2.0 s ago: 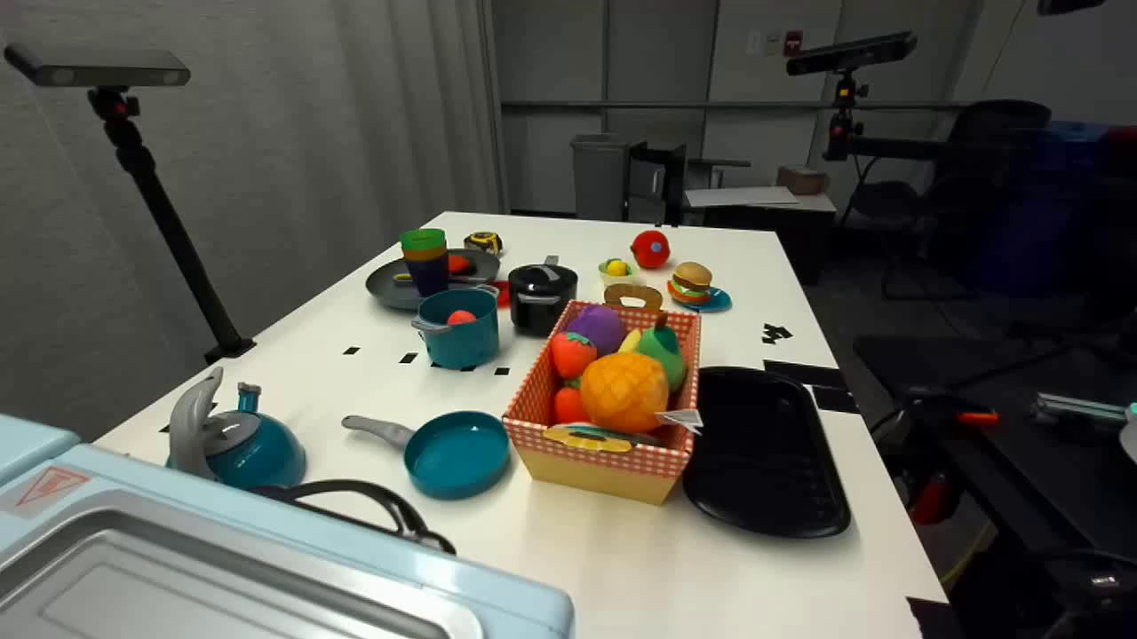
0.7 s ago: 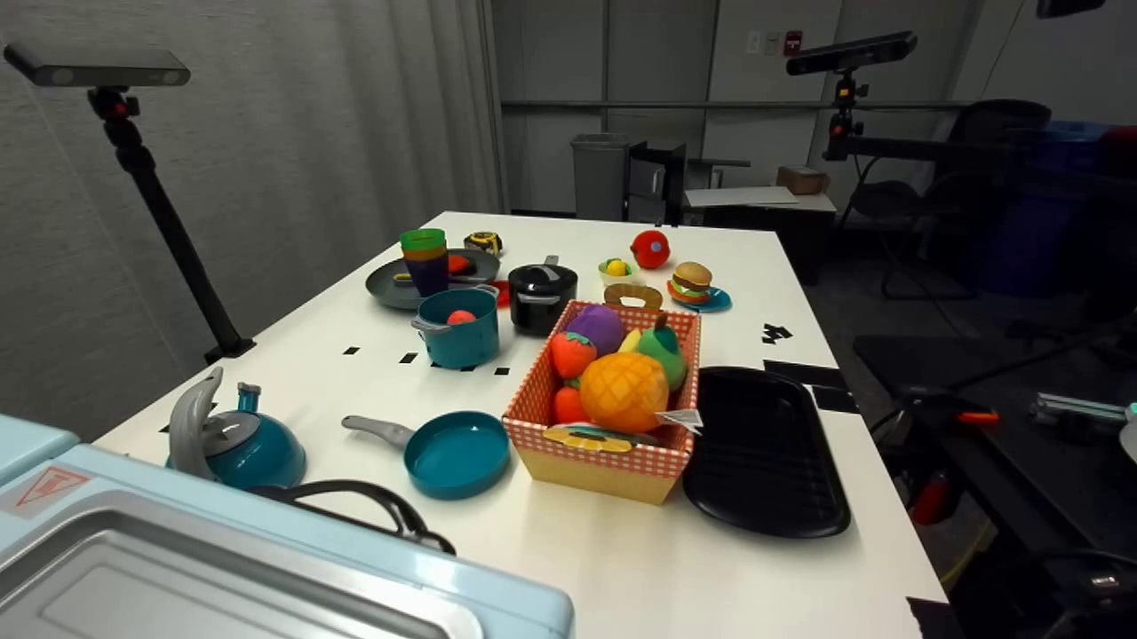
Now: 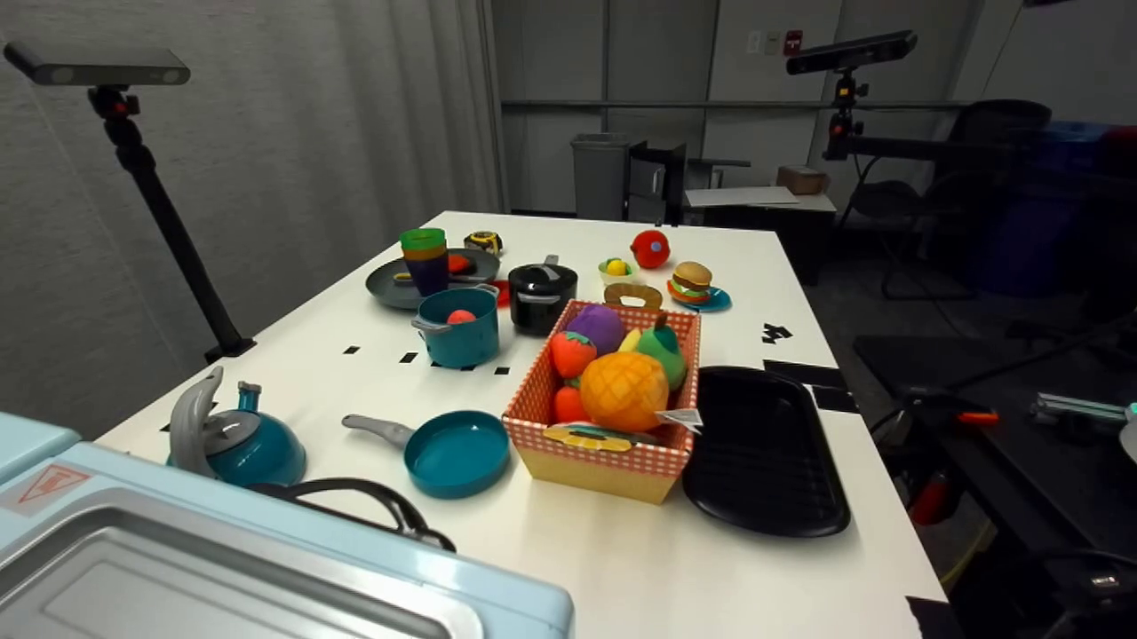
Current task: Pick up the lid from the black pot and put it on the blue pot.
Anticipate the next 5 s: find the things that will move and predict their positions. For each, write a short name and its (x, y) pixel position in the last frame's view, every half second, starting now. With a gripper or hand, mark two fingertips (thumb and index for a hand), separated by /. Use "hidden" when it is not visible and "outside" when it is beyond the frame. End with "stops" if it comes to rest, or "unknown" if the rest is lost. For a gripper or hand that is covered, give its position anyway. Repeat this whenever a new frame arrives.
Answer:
operator's hand: outside outside outside outside outside (1114, 21)/(1085, 30) outside (1121, 40)/(1093, 46) (1132, 16)/(1110, 20) outside (1100, 48)/(1064, 59)
gripper: outside outside outside outside outside (705, 5)/(687, 28) (705, 9)/(685, 34) (666, 58)/(637, 92) (627, 107)/(591, 143) (621, 109)/(584, 144) (610, 149)/(571, 183)

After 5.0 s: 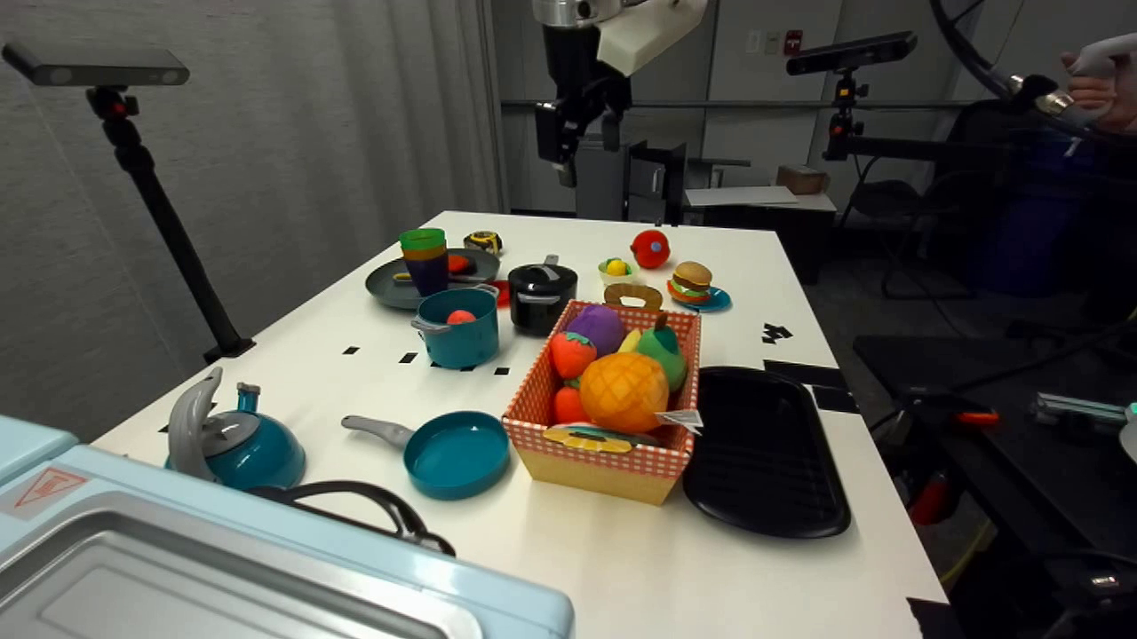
glass pot lid with gray handle: (542, 277) (542, 277) (542, 277) (542, 277) (542, 277) (542, 277) (542, 277) (534, 279) (528, 277) (505, 258) (483, 246)
operator's hand: (1100, 48)/(1064, 59) outside outside outside outside (1067, 102)/(1027, 105) (1059, 108)/(1023, 112) (1063, 106)/(1028, 108) (1105, 69)/(1069, 75) (1114, 56)/(1078, 61) (1114, 50)/(1078, 54)
gripper: (610, 149)/(571, 183) (582, 185)/(541, 217) (571, 193)/(531, 223) (573, 213)/(535, 244) (578, 236)/(541, 262) (573, 253)/(537, 277) (559, 260)/(524, 285) (540, 267)/(521, 280) (532, 267)/(527, 270) (514, 239)/(508, 243) (487, 235)/(481, 238)

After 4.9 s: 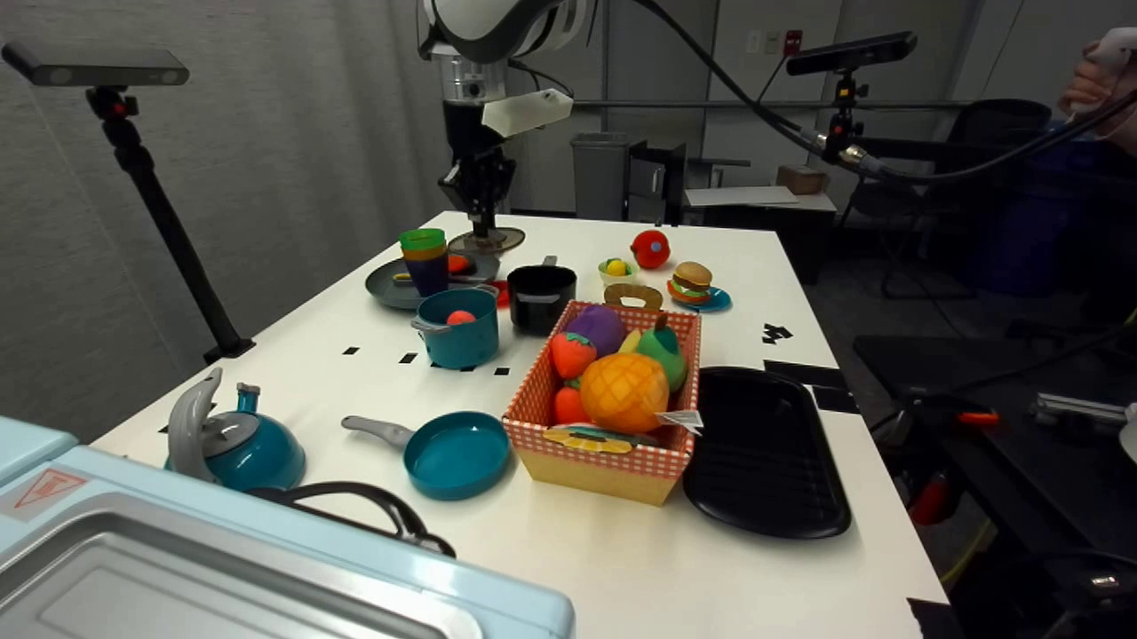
glass pot lid with gray handle: (485, 241) (472, 275) (468, 300) (460, 304) stops
operator's hand: (1121, 44)/(1085, 50) (1072, 84)/(1035, 80) (1055, 89)/(1021, 82) (1049, 87)/(1014, 82) (1040, 93)/(1003, 93) (1040, 94)/(1003, 96) (1070, 79)/(1031, 84) (1100, 64)/(1059, 73) outside outside outside
gripper: (490, 232)/(484, 235) (476, 267)/(471, 270) (479, 288)/(474, 292) (468, 284)/(462, 288) (462, 290)/(457, 294) (460, 285)/(450, 292) (469, 274)/(438, 297) (471, 262)/(433, 288) (477, 237)/(437, 262) (491, 213)/(453, 236) (528, 166)/(501, 184)

